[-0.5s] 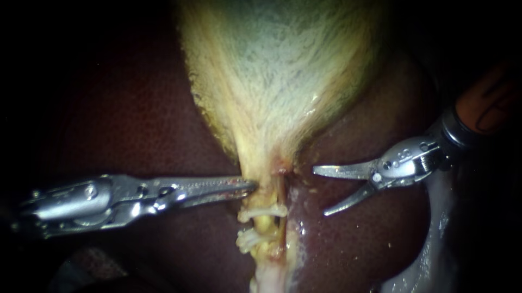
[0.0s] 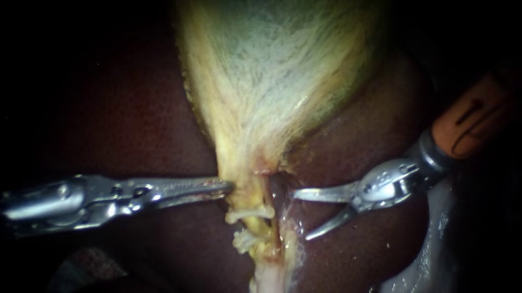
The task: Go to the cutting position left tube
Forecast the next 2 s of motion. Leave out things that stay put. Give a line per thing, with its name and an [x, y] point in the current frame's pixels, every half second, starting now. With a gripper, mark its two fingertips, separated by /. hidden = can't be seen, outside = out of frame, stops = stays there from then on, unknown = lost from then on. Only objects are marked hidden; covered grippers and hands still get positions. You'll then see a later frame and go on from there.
yellow duct with white clips: [250, 219] [233, 218] [233, 222] [230, 224] [228, 224]
left gripper: [232, 185]/[232, 190] [206, 180]/[206, 186] [211, 186]/[210, 192] [216, 188]/[215, 194] [219, 186]/[218, 192]
right gripper: [293, 195]/[306, 238] [250, 219]/[257, 259] [231, 215]/[238, 254] [208, 222]/[214, 260] [192, 227]/[200, 265]

